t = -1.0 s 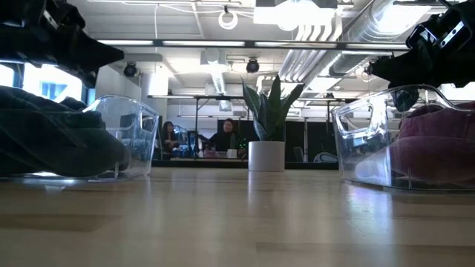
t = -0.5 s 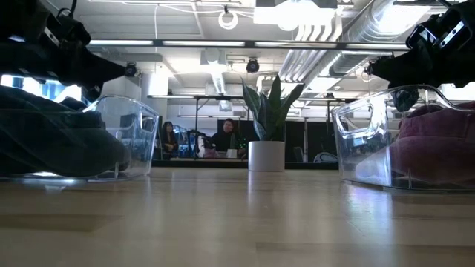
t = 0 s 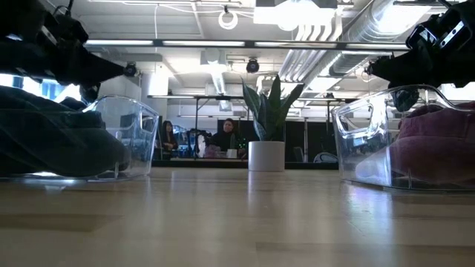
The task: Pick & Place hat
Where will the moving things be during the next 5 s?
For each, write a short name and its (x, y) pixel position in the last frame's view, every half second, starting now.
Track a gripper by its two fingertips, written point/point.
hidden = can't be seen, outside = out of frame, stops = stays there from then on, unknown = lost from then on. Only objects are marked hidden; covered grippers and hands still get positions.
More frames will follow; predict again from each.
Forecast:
robot's left gripper: (125, 74)/(125, 74) (111, 61)/(111, 61) stops
robot's right gripper: (372, 71)/(372, 71) (371, 72)/(371, 72) (372, 72)/(372, 72) (372, 72)/(372, 72) (391, 52)/(391, 52) (388, 44)/(387, 44) (373, 59)/(373, 59) stops

